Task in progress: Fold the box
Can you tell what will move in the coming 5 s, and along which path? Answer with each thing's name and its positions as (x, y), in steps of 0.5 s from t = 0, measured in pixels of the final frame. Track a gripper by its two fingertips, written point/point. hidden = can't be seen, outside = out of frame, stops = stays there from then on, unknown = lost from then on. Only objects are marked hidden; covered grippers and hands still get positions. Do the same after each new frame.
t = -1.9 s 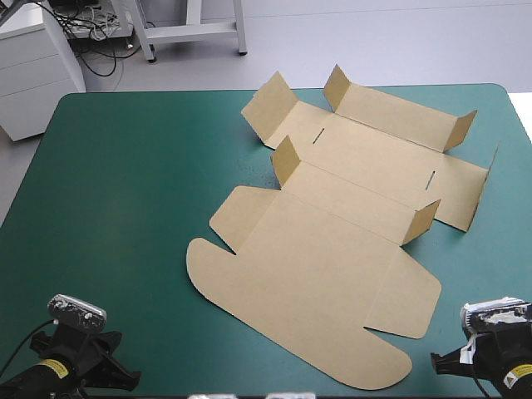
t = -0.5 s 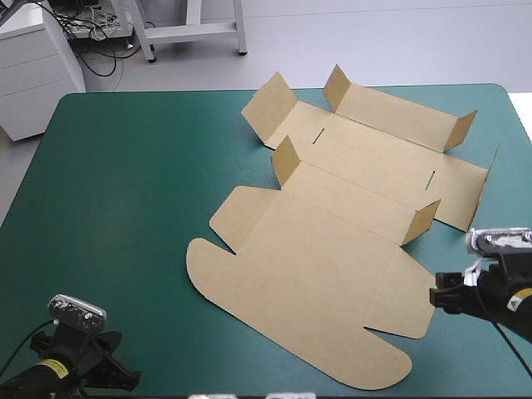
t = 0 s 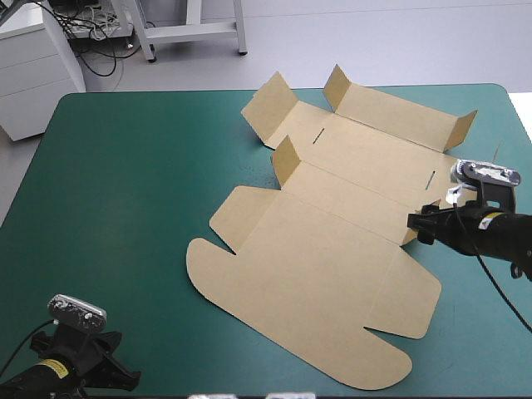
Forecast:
brown cardboard box: (343, 224) (343, 224) (343, 224) (343, 224) (344, 224) (350, 223) (355, 221) (369, 231) (323, 240) (305, 253) (299, 257)
right gripper: (419, 239)/(426, 208) (399, 217)/(427, 196) (406, 214)/(438, 207) (409, 214)/(442, 219) (410, 212)/(436, 221) (416, 197)/(432, 201) (423, 183)/(427, 181) (402, 141)/(406, 138) (337, 155)/(339, 152) (307, 167)/(307, 163) (297, 174)/(297, 170)

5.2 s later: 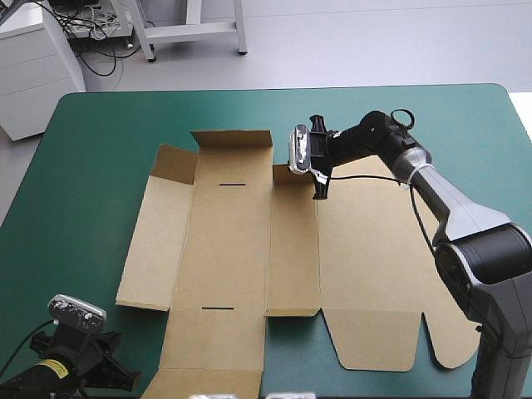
left gripper: (114, 341)/(129, 368) (114, 341)/(129, 368) (114, 341)/(129, 368) (106, 331)/(118, 349) (96, 319)/(104, 326) (107, 283)/(111, 290) (150, 245)/(151, 254) (157, 222)/(156, 231) (162, 212)/(149, 222) (151, 214)/(131, 223) (126, 233)/(105, 244)
right gripper: (293, 177)/(293, 173) (298, 174)/(303, 146) (319, 151)/(331, 122) (361, 173)/(386, 142) (408, 204)/(447, 172) (435, 269)/(470, 240) (448, 311)/(460, 283) (458, 325)/(464, 301) (459, 323)/(464, 309) (459, 321)/(462, 312) (458, 317)/(461, 309)

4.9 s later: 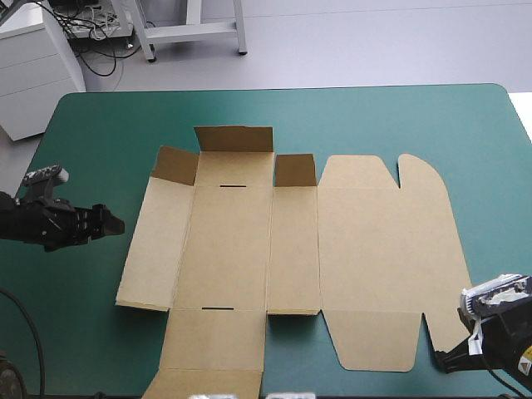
brown cardboard box: (296, 259) (296, 259) (296, 259) (296, 259) (296, 259) (297, 259) (298, 259) (295, 261) (290, 266) (288, 264) (286, 275)
left gripper: (124, 227)/(103, 238) (132, 253)/(109, 263) (148, 260)/(126, 273) (167, 257)/(145, 271) (171, 257)/(150, 271) (174, 261)/(157, 272) (165, 263)/(162, 267) (170, 244)/(166, 246) (190, 178)/(186, 176) (222, 161)/(220, 158) (247, 170)/(245, 174)
right gripper: (458, 318)/(461, 309) (457, 315)/(461, 307) (457, 315)/(460, 307) (457, 315)/(460, 307) (457, 314)/(460, 306) (457, 313)/(460, 304) (457, 313)/(460, 304) (459, 310)/(463, 302) (467, 302)/(471, 295) (472, 302)/(476, 296) (473, 302)/(477, 295)

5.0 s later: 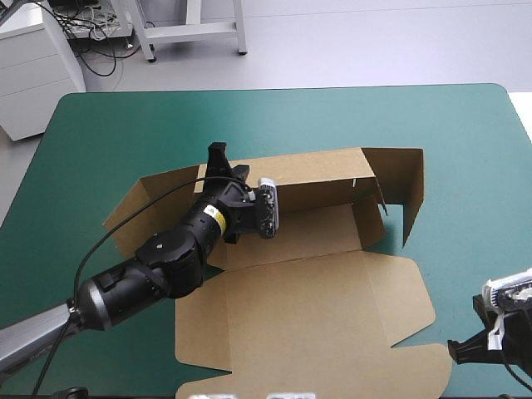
brown cardboard box: (286, 274) (282, 282) (279, 287) (278, 286) (276, 285) (276, 285) (276, 285) (276, 285) (275, 285) stops
left gripper: (247, 169)/(245, 173) (249, 183)/(248, 187) (251, 191)/(249, 195) (249, 190)/(247, 194) stops
right gripper: (473, 302)/(477, 295) (472, 300)/(477, 294) (474, 290)/(480, 285) (463, 234)/(468, 229) (419, 168)/(423, 160) (413, 155)/(413, 123) (399, 163)/(404, 133) (393, 180)/(402, 152) (386, 203)/(401, 177) (373, 225)/(398, 200) (359, 238)/(392, 213)

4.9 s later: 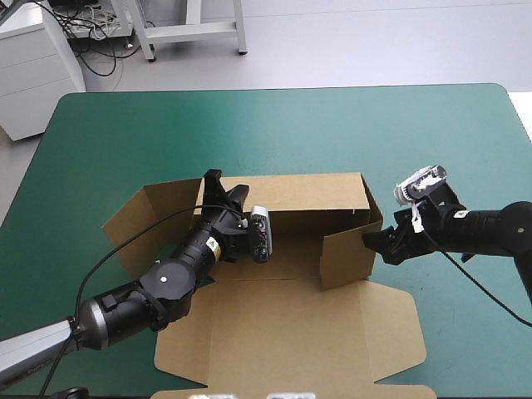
left gripper: (248, 187)/(246, 191) (248, 187)/(246, 191) (248, 189)/(246, 193) (246, 188)/(244, 192) (244, 187)/(242, 191) (241, 187)/(240, 191) (240, 188)/(237, 201) (250, 192)/(246, 228) (258, 198)/(259, 236) (216, 194)/(227, 222) (139, 179)/(142, 185)
right gripper: (362, 239)/(395, 214) (343, 236)/(377, 212) (342, 239)/(375, 216) (341, 238)/(375, 218) (341, 237)/(374, 220) (344, 232)/(370, 221) (348, 226)/(363, 221) (349, 224)/(355, 221) (350, 222)/(356, 219) (352, 222)/(358, 220) (356, 223)/(361, 220)

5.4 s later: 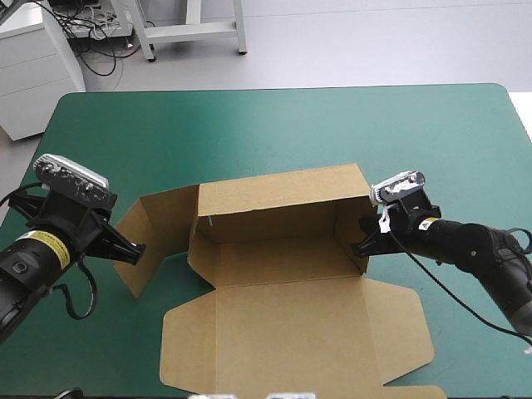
brown cardboard box: (274, 283) (283, 282) (293, 280) (303, 278) (303, 278) (303, 278) (303, 278) (303, 278) (304, 278) (327, 263) (354, 245)
left gripper: (112, 195)/(116, 201) (106, 197)/(110, 203) (99, 199)/(103, 204) (92, 200)/(96, 205) (91, 200)/(96, 205) (91, 200)/(95, 205) (90, 200)/(94, 205) (90, 200)/(94, 205) (90, 199)/(94, 204) (86, 196)/(91, 200) (81, 193)/(87, 197)
right gripper: (359, 222)/(365, 219) (351, 210)/(361, 205) (342, 198)/(357, 191) (334, 186)/(353, 177) (336, 191)/(358, 180) (339, 196)/(362, 184) (341, 201)/(366, 187) (345, 202)/(361, 193) (348, 203)/(357, 199) (377, 182)/(384, 178) (410, 156)/(417, 153)

